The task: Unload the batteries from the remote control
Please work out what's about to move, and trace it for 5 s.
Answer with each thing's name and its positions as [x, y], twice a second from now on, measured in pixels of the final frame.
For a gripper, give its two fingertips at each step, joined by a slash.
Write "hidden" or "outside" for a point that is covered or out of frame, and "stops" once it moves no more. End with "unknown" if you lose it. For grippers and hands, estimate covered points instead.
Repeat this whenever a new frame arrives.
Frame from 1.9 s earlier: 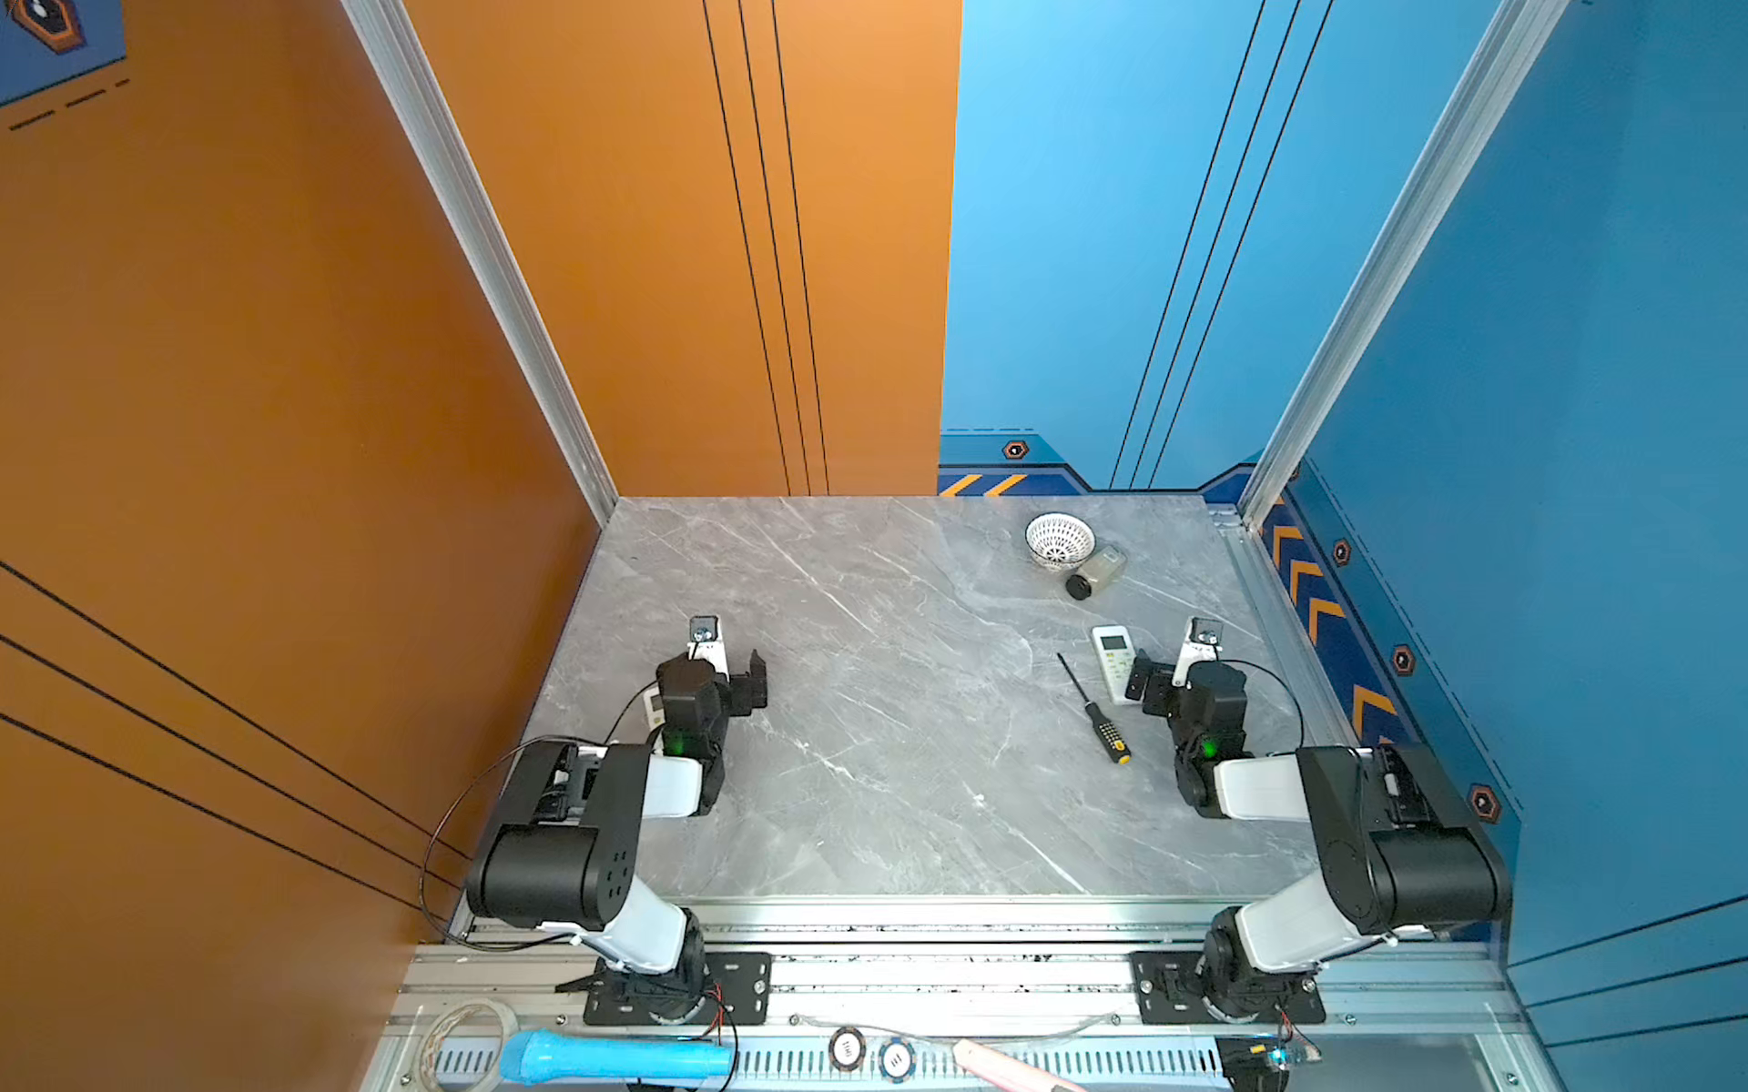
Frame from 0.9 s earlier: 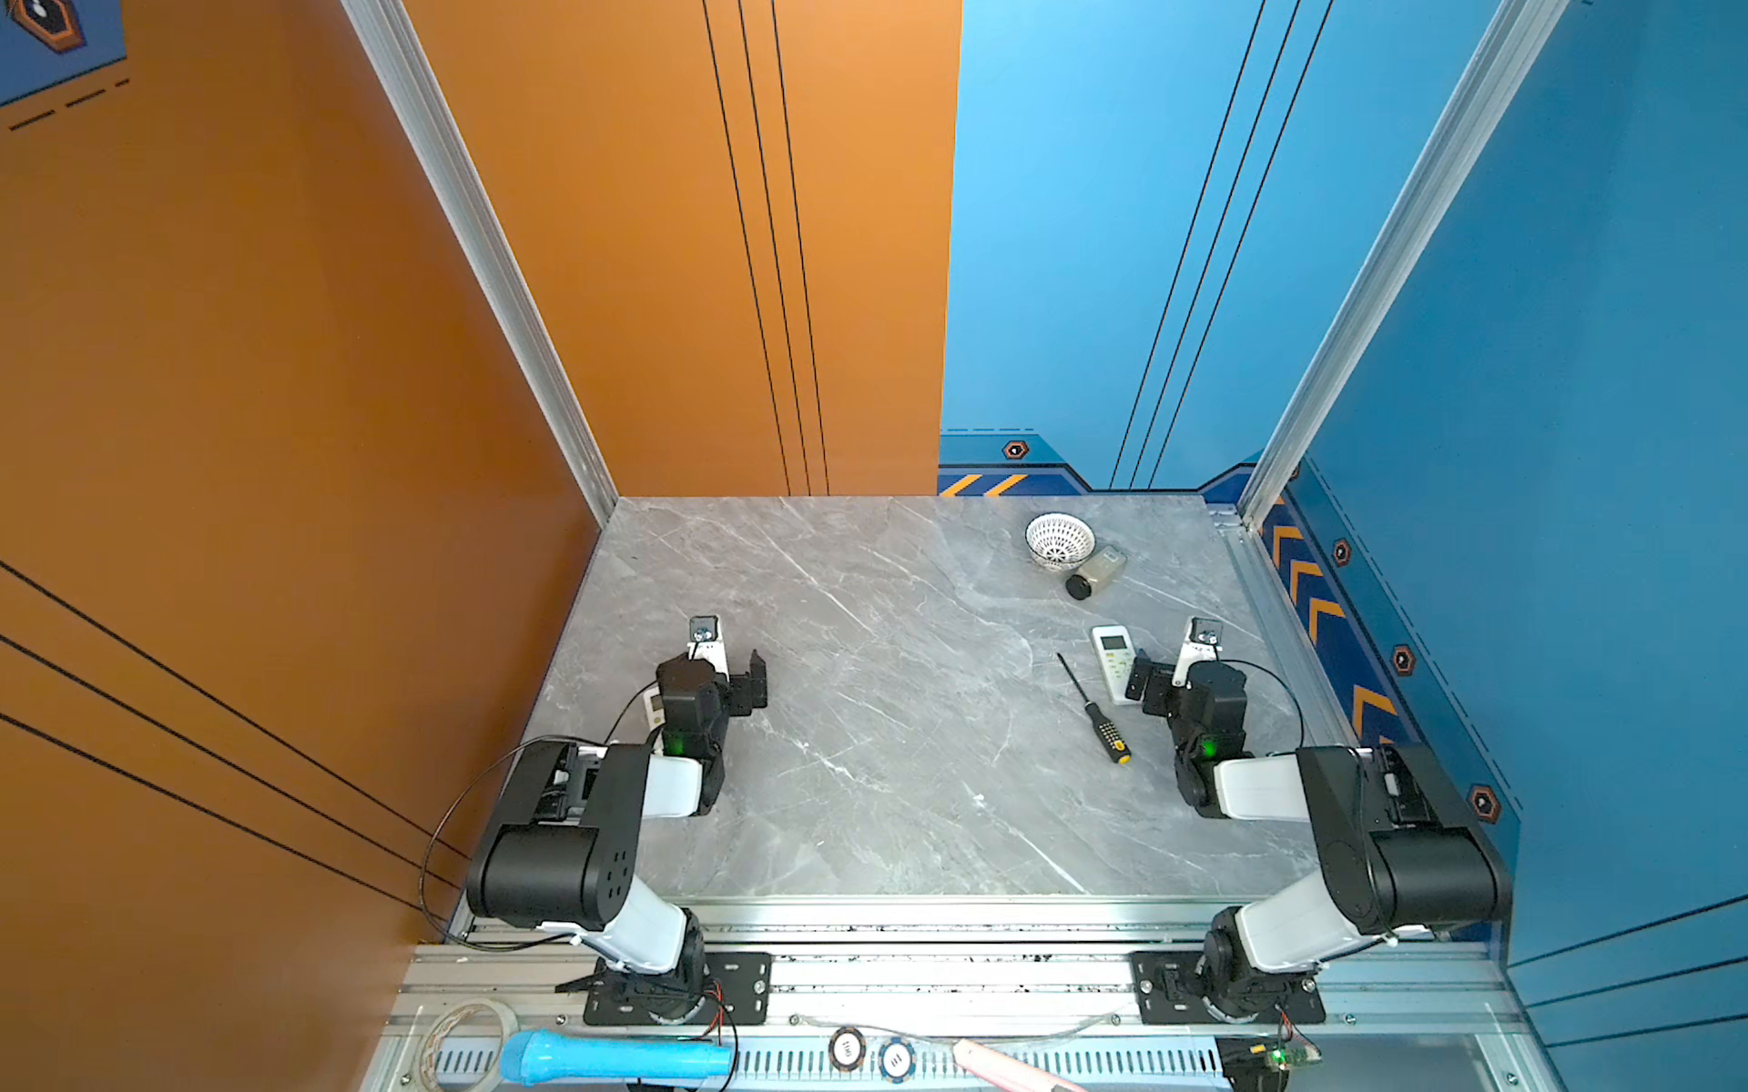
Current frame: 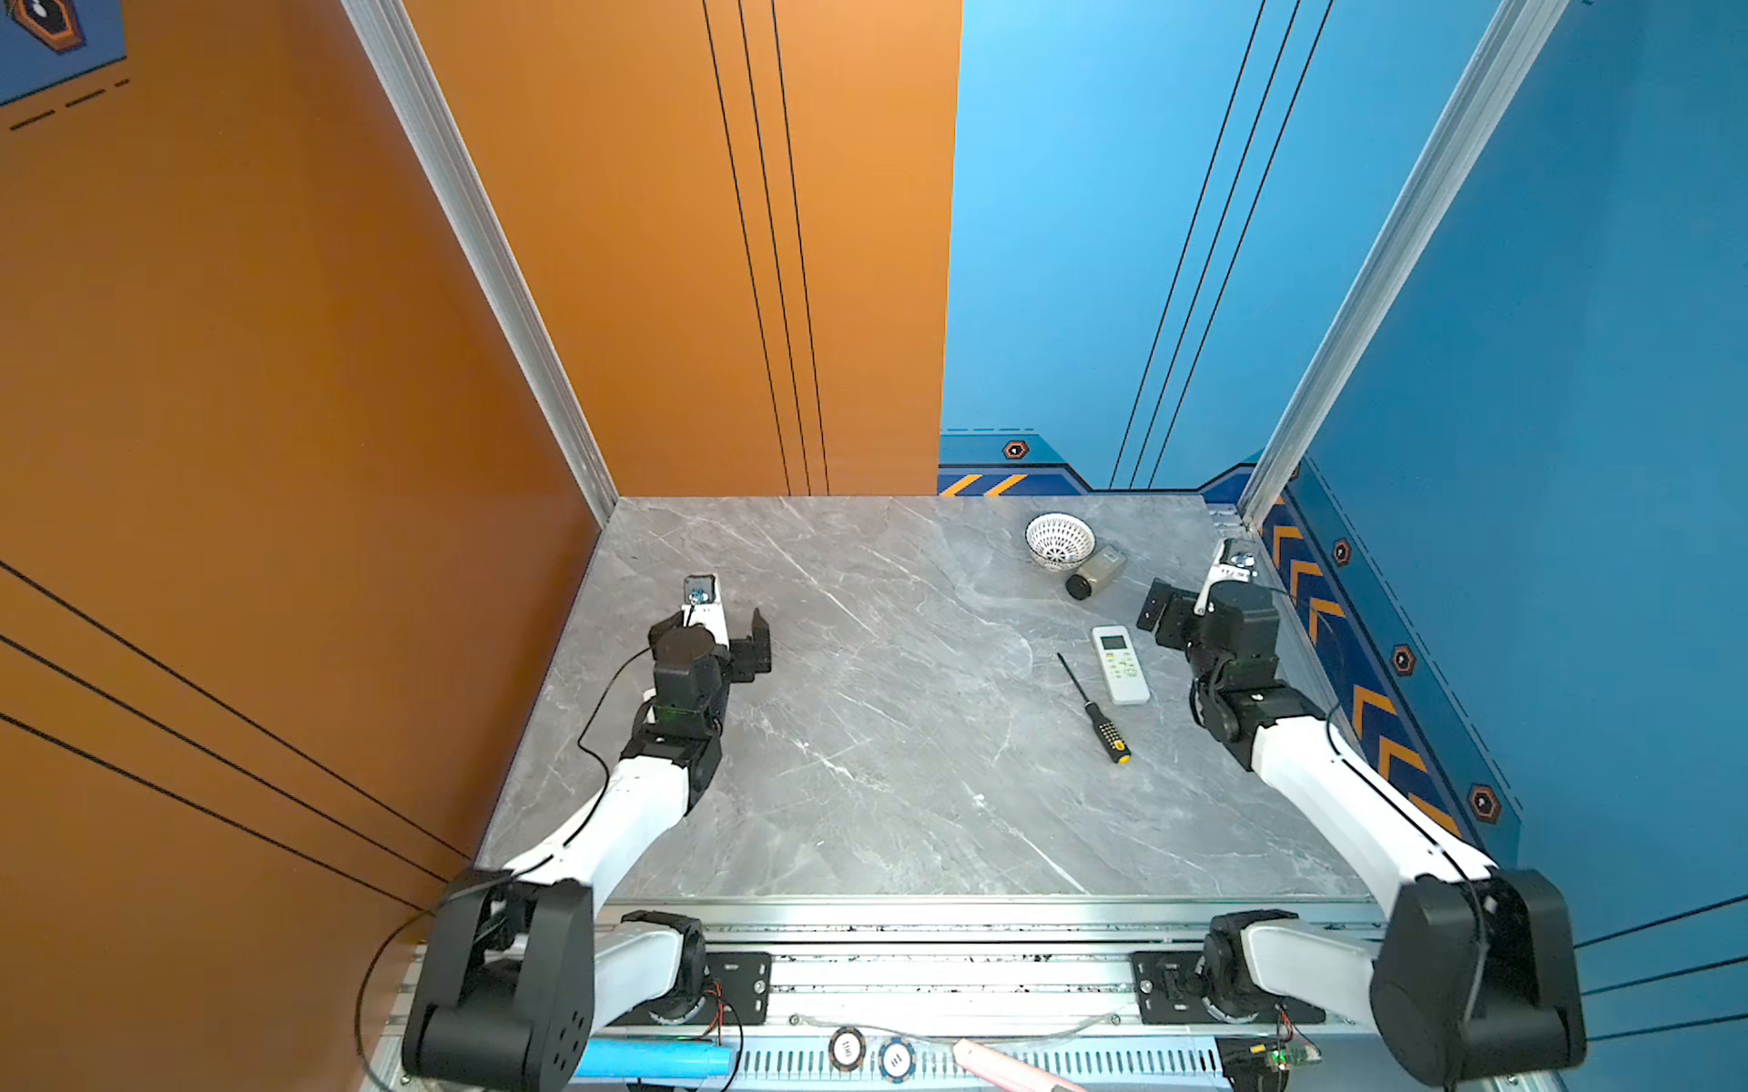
white remote control: [1120, 663] [1120, 663] [1120, 663] [1120, 663] [1120, 663] [1106, 651] [1061, 618] [1006, 621] [950, 625] [905, 574] [905, 562]
robot's left gripper: [686, 614]/[756, 612] [755, 621]/[821, 606] [831, 678]/[894, 667] [846, 685]/[909, 676] [846, 684]/[909, 675] [866, 654]/[927, 642] [928, 612]/[971, 584] [959, 609]/[978, 592] [948, 610]/[953, 605] [895, 552]/[898, 545] [897, 545]/[899, 537]
robot's right gripper: [1156, 583]/[1231, 600] [1149, 627]/[1219, 662] [1114, 702]/[1185, 731] [1099, 682]/[1166, 695] [1094, 677]/[1148, 681] [1100, 679]/[1131, 679] [1026, 628]/[1058, 622] [963, 647]/[992, 639] [938, 648]/[984, 641] [943, 553]/[964, 587] [909, 542]/[913, 570]

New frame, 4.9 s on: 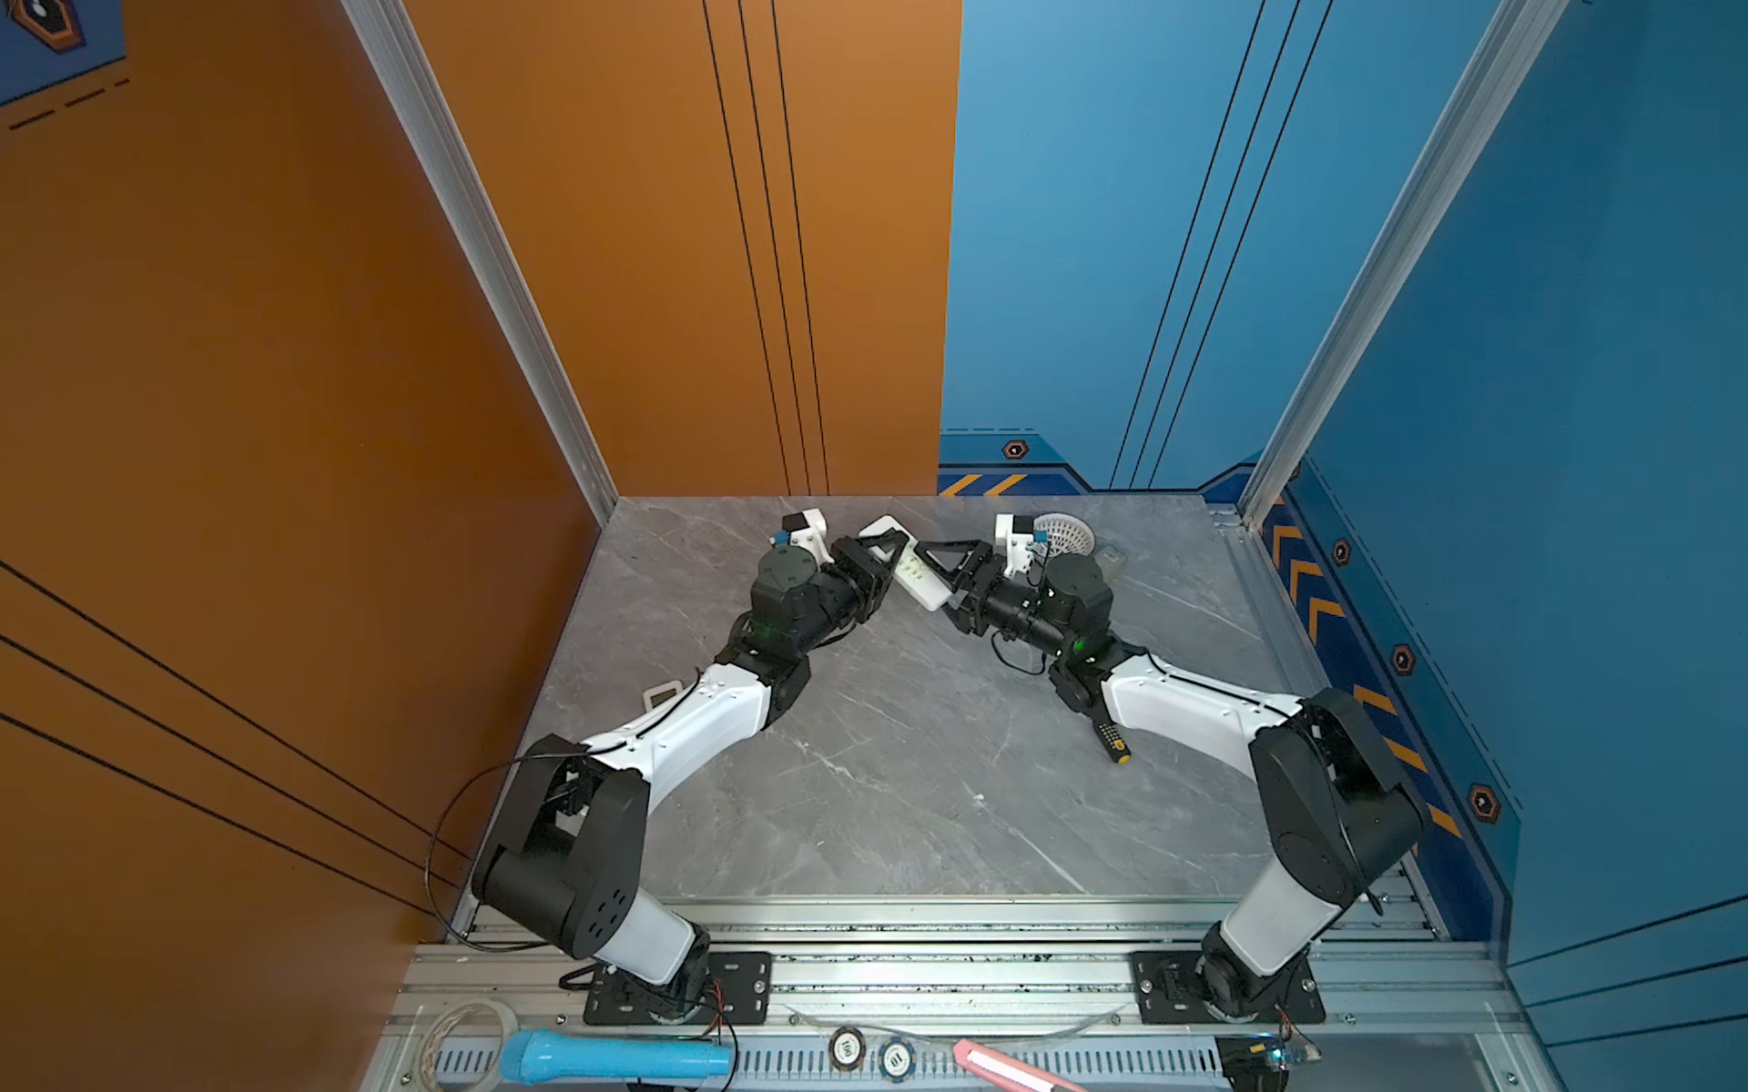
white remote control: [907, 562] [899, 560] [928, 548] [931, 562] [896, 609] [869, 638] [867, 644] [897, 666] [927, 680] stops
white battery cover: hidden hidden hidden hidden hidden hidden [893, 663] [919, 686] [949, 702] stops
robot's left gripper: [901, 543]/[903, 536] [893, 540]/[894, 533] [884, 564]/[892, 524] [885, 566]/[908, 507] [906, 634]/[925, 591] [883, 624]/[887, 614] [856, 629]/[860, 621] [898, 649]/[903, 642] [923, 655]/[927, 649] stops
robot's right gripper: [917, 548]/[923, 578] [905, 545]/[906, 563] [918, 552]/[920, 559] [951, 586]/[962, 579] [906, 626]/[912, 613] [891, 683]/[916, 617] [878, 688]/[935, 635] [1021, 663]/[1087, 679] [997, 693]/[1035, 729] [949, 671]/[971, 698] [945, 683]/[969, 710]

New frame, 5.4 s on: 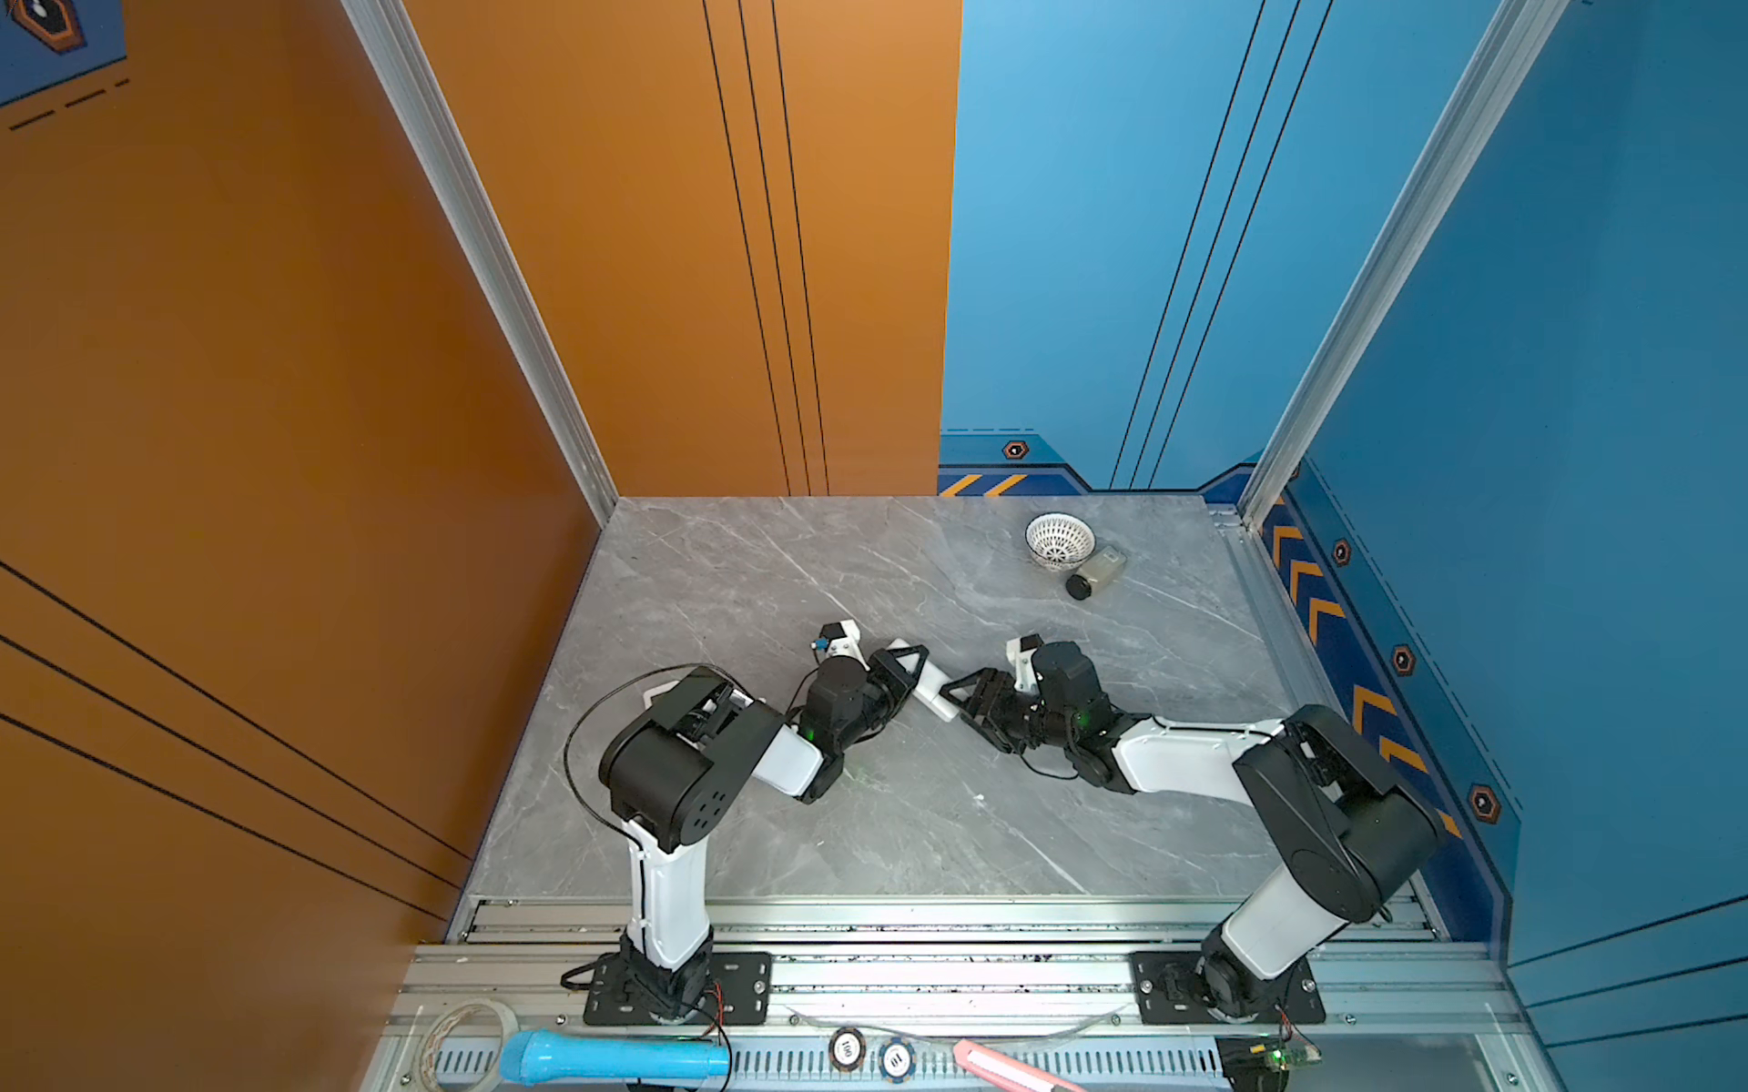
white remote control: [923, 680] [922, 680] [918, 680] [918, 680] [918, 680] [916, 680] [915, 680] [915, 682] [913, 687] [907, 701] [898, 725]
white battery cover: [945, 702] [944, 702] [940, 702] [940, 702] [940, 702] [940, 703] [940, 704] [940, 706] [949, 698] [970, 693] [991, 696]
robot's left gripper: [921, 656]/[925, 650] [916, 651]/[919, 645] [915, 656]/[918, 649] [916, 653]/[920, 647] [914, 652]/[917, 646] [913, 651]/[916, 645] [911, 656]/[915, 650] [910, 658]/[914, 652] [910, 659]/[913, 654] [908, 671]/[912, 666] [884, 711]/[906, 669]
robot's right gripper: [942, 690]/[963, 714] [946, 692]/[956, 705] [942, 694]/[961, 719] [938, 687]/[950, 707] [941, 694]/[951, 711] [945, 696]/[956, 712] [952, 692]/[962, 707] [953, 691]/[970, 715] [942, 691]/[952, 707] [944, 675]/[954, 692] [1076, 676]/[1129, 703]

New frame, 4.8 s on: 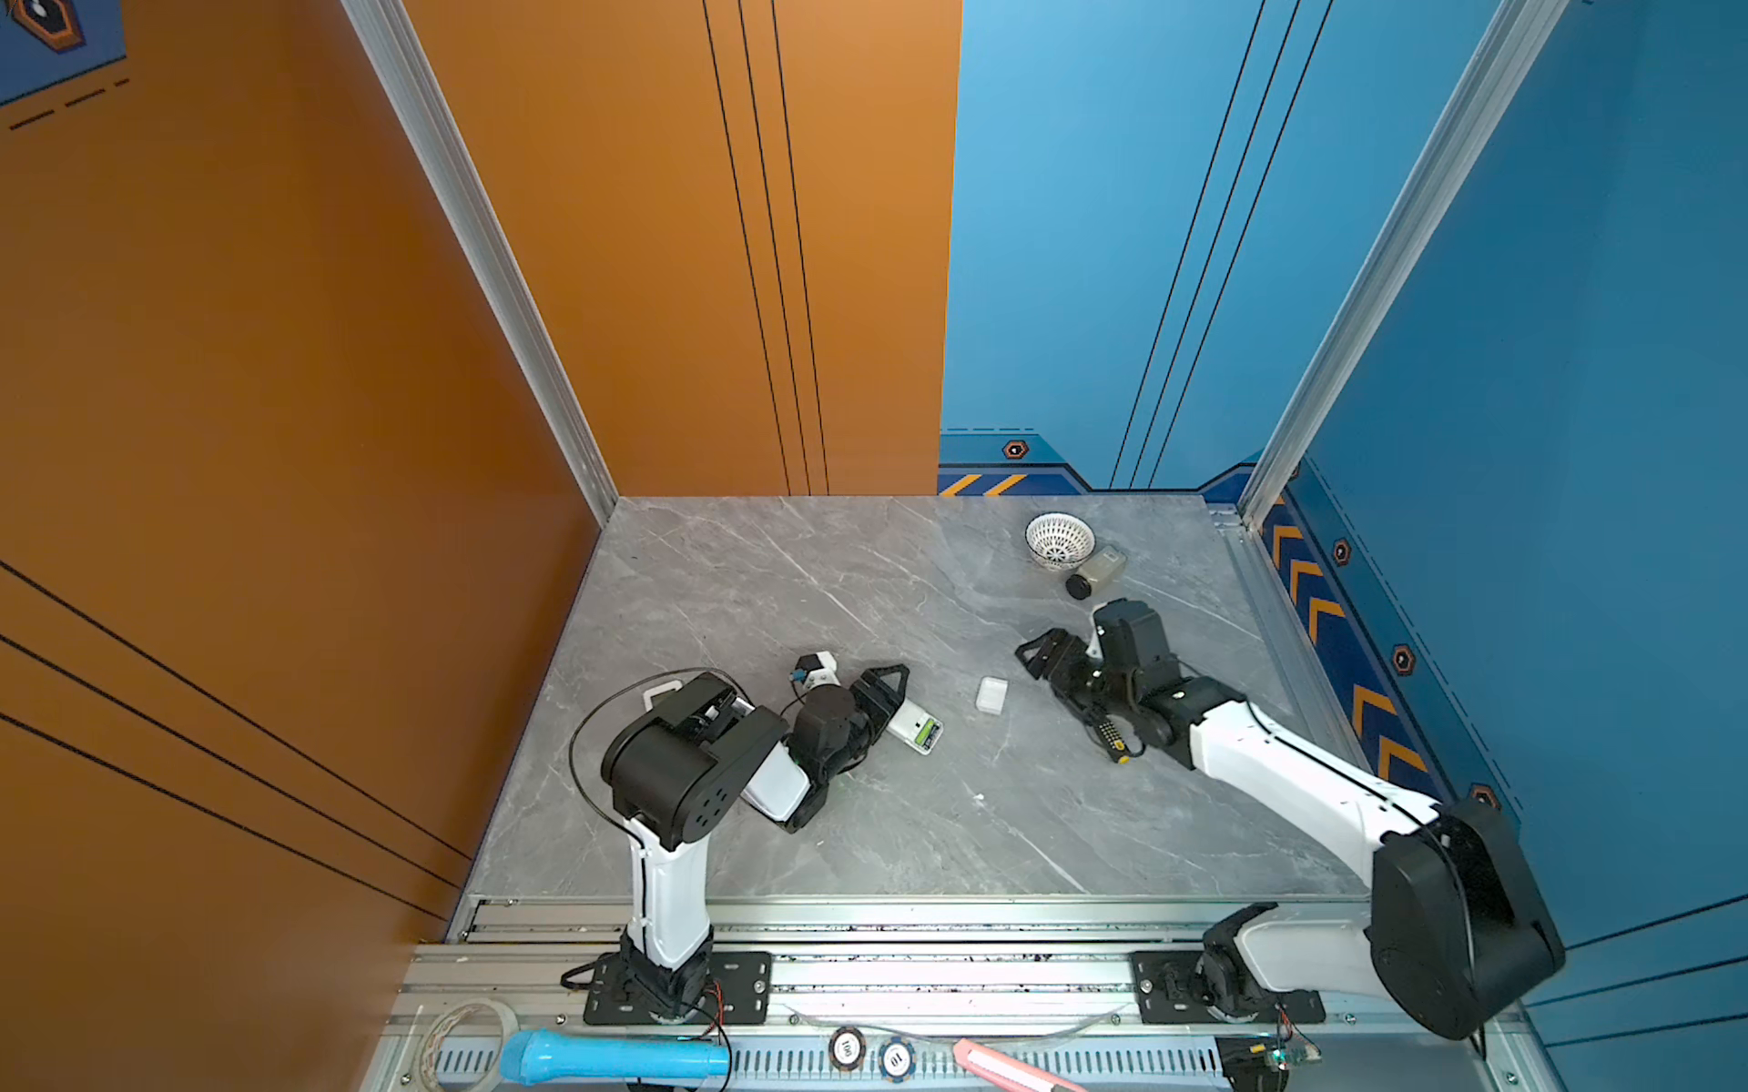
black and yellow screwdriver: [1095, 713] [1095, 713] [1062, 703] [1030, 700] [1000, 713] [1019, 693] [1030, 676] [1041, 658] [1041, 653] [1027, 661] [1068, 702]
robot's left gripper: [888, 698]/[905, 670] [852, 755]/[886, 699] [854, 710]/[890, 654] [933, 683]/[955, 637] [968, 688]/[973, 675] [971, 669]/[971, 667] [987, 626]/[987, 625] [999, 624]/[998, 622] [998, 626]/[997, 624] [931, 629]/[928, 568] [812, 616]/[876, 614]
robot's right gripper: [1022, 651]/[1056, 683] [1083, 739]/[1141, 742] [1094, 741]/[1104, 738] [1039, 749]/[1050, 739] [1011, 763]/[1022, 750] [1070, 658]/[1121, 651] [1061, 657]/[1091, 647] [1034, 652]/[1059, 641] [1034, 645]/[1042, 642] [1035, 659]/[1047, 659] [1060, 697]/[1079, 699]

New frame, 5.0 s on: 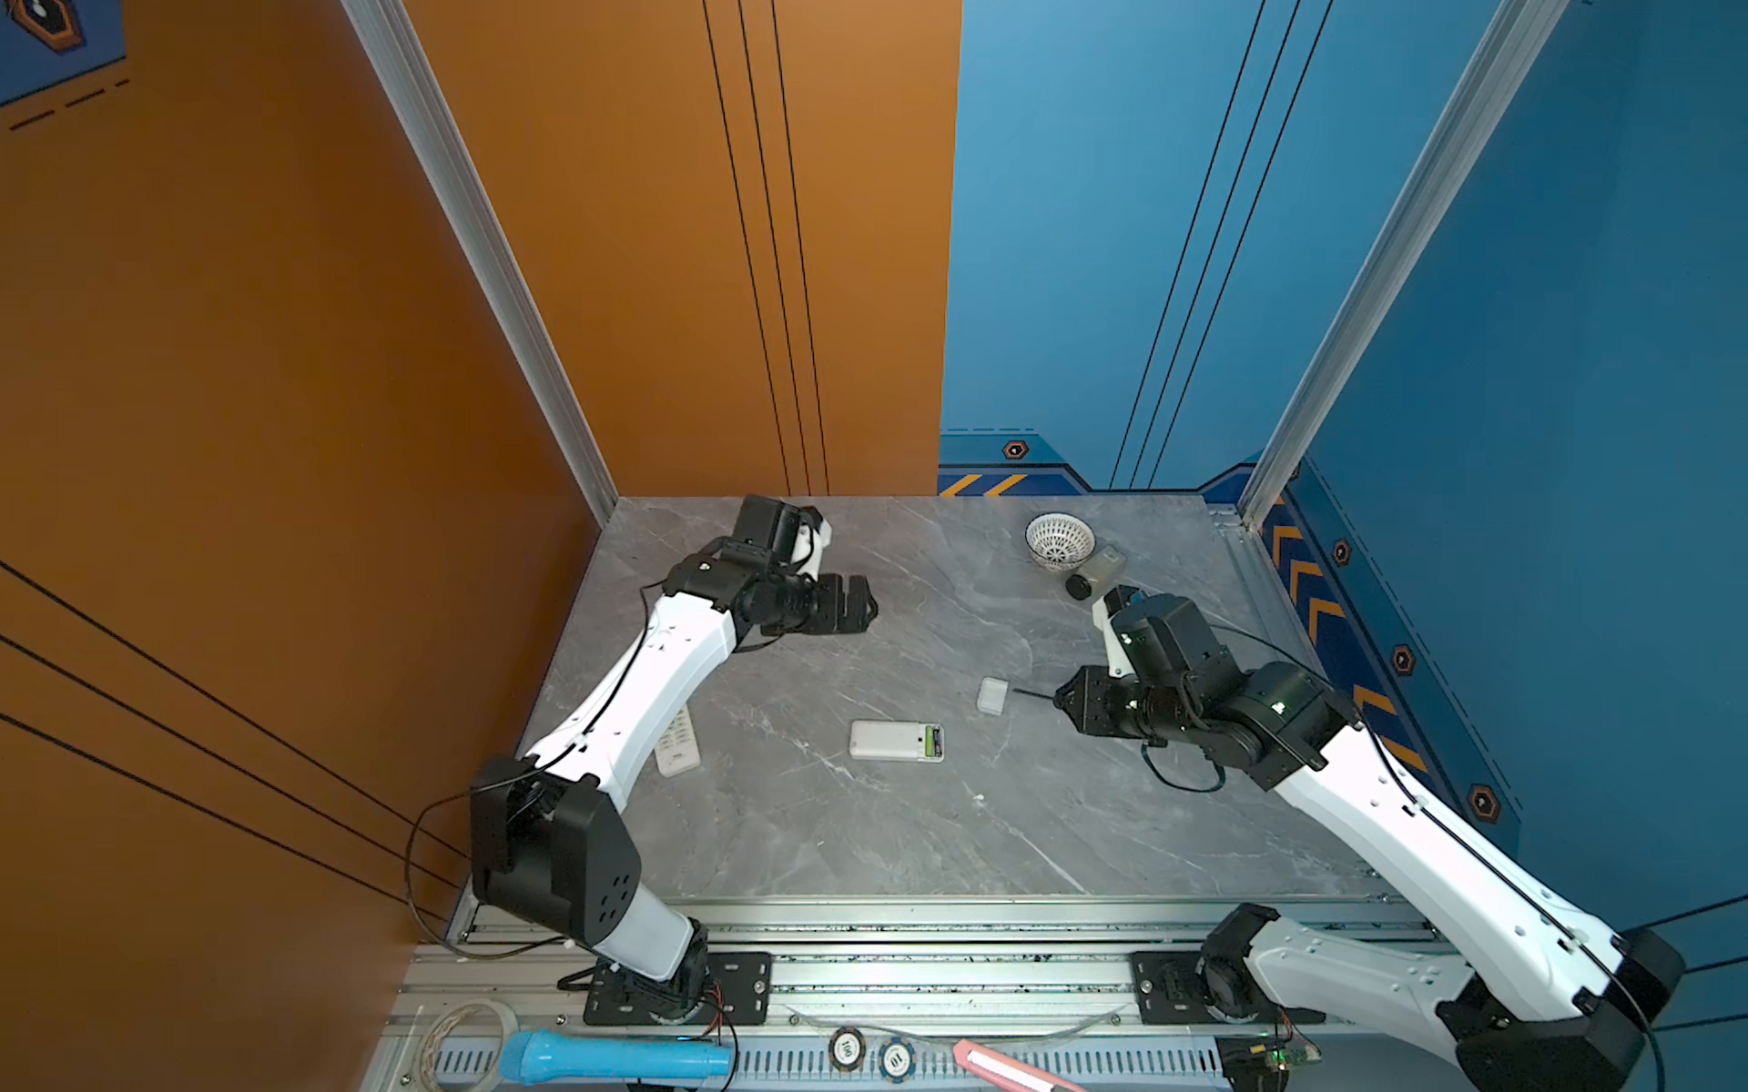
black and yellow screwdriver: [1068, 702] [1060, 715] [1046, 733] [1029, 748] [1005, 748] stops
robot's left gripper: [812, 616]/[876, 614] [853, 703]/[876, 759] [859, 724]/[870, 772] [884, 731]/[890, 765] stops
robot's right gripper: [1060, 697]/[1079, 699] [1045, 711]/[1065, 713] [1031, 722]/[1050, 724] [1003, 747]/[1022, 749] [987, 743]/[1005, 745] stops

